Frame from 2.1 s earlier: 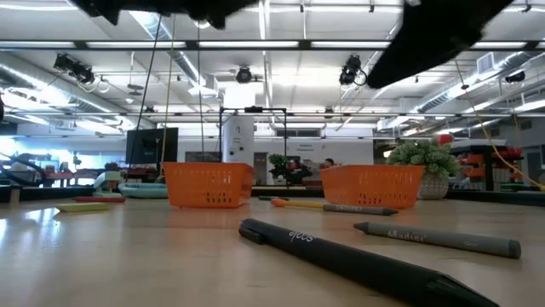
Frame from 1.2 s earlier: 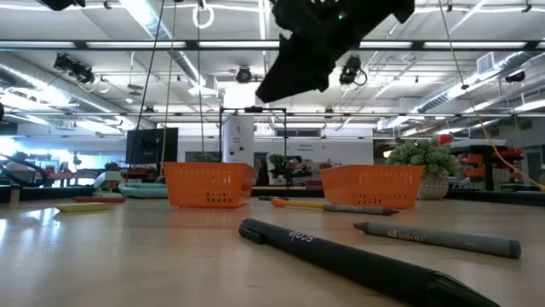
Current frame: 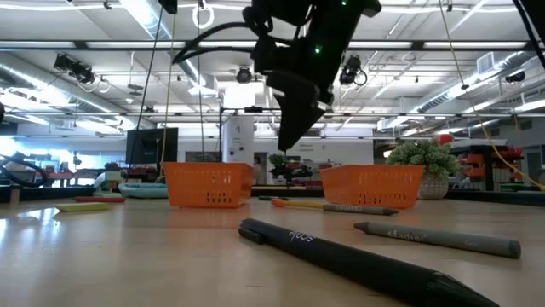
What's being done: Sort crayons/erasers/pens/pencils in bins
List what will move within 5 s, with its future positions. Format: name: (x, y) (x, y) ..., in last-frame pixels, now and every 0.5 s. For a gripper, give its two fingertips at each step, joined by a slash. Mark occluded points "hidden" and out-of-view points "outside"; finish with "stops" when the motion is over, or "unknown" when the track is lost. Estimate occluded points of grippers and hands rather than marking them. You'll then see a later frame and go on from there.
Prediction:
robot's right gripper: (284, 148)/(289, 146) (286, 163)/(291, 162) (296, 189)/(299, 186) (286, 182)/(291, 181) (370, 196)/(368, 192) (402, 198)/(397, 194) (434, 181)/(410, 191) (416, 137)/(406, 164) (429, 174)/(429, 183) (455, 159)/(452, 172) (468, 201)/(464, 205)

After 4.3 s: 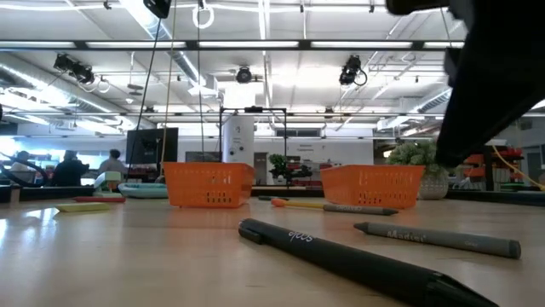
gray crayon: (437, 239) (433, 238) (429, 236) (424, 235) (416, 234) (408, 232) (398, 213) (378, 122) (373, 155) hidden hidden
robot's right gripper: (442, 151)/(440, 163) (484, 228)/(476, 228) (456, 207)/(446, 204) (469, 215)/(451, 208) (490, 248)/(471, 236) (470, 243)/(462, 238) (446, 231)/(443, 229) (408, 123)/(408, 123) (394, 151)/(395, 150) (382, 166)/(384, 166) (380, 165)/(382, 165)

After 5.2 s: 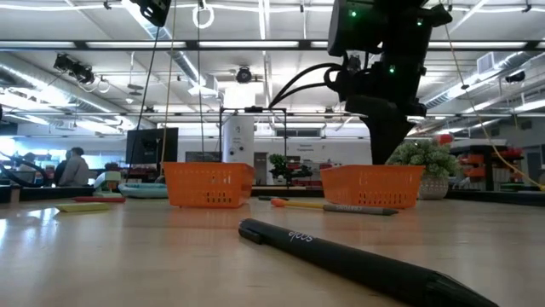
gray crayon: (360, 210) (360, 210) (360, 210) (360, 210) (360, 210) (360, 210) (362, 209) (361, 209) (357, 210) (353, 211) (344, 212)
robot's right gripper: (378, 164)/(381, 163) (351, 129)/(354, 130) (388, 138)/(391, 140) (384, 193)/(390, 189) (362, 200)/(369, 196) (356, 198)/(364, 192) (360, 214)/(368, 208) (361, 216)/(369, 211) (364, 219)/(372, 214) (393, 226)/(399, 221) (404, 194)/(409, 194)

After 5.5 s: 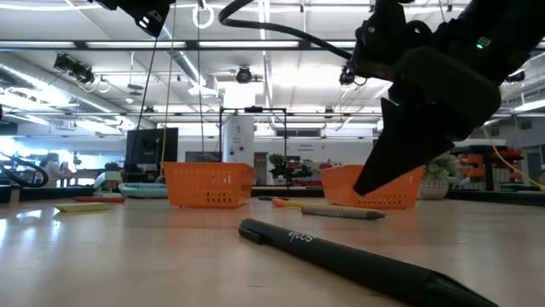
gray crayon: (342, 213) (342, 213) (342, 213) (342, 213) (328, 195) (315, 178) (318, 147) (343, 149) (361, 160) hidden hidden
robot's right gripper: (356, 190)/(360, 188) (342, 195)/(346, 192) (359, 207)/(362, 204) (367, 219)/(369, 216) (366, 217)/(366, 216) (344, 192)/(344, 191) (343, 136)/(344, 135) (358, 132)/(359, 131) (382, 164)/(384, 163) (378, 174)/(379, 174) (376, 181)/(379, 181)

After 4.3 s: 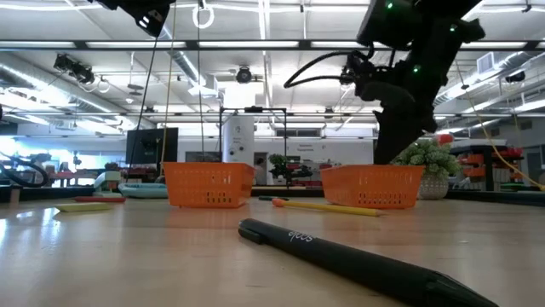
dark green crayon: (273, 199) (273, 199) (273, 199) (273, 199) (274, 198) (274, 198) (275, 197) (282, 182) (298, 145) hidden hidden
robot's right gripper: (378, 164)/(380, 165) (378, 180)/(380, 180) (374, 178)/(378, 179) (314, 109)/(319, 110) (277, 148)/(281, 148) (281, 192)/(285, 191) (278, 199)/(281, 199) (282, 196)/(284, 195) (301, 144)/(302, 144) (367, 153)/(369, 152) (366, 179)/(367, 179)

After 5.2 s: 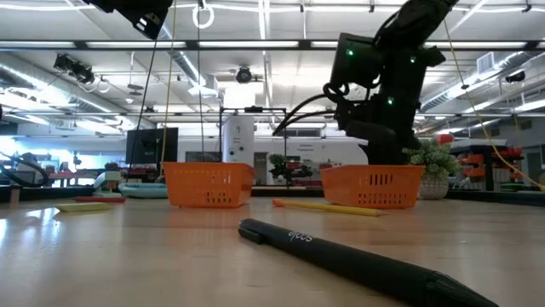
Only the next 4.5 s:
robot's left gripper: outside (170, 0)/outside (169, 4)/outside outside (69, 49)/(44, 43) outside outside outside outside (22, 219)/(16, 220)
robot's right gripper: (374, 191)/(376, 191) (372, 195)/(375, 195) (351, 154)/(356, 155) (414, 127)/(415, 130) (453, 115)/(452, 118) stops

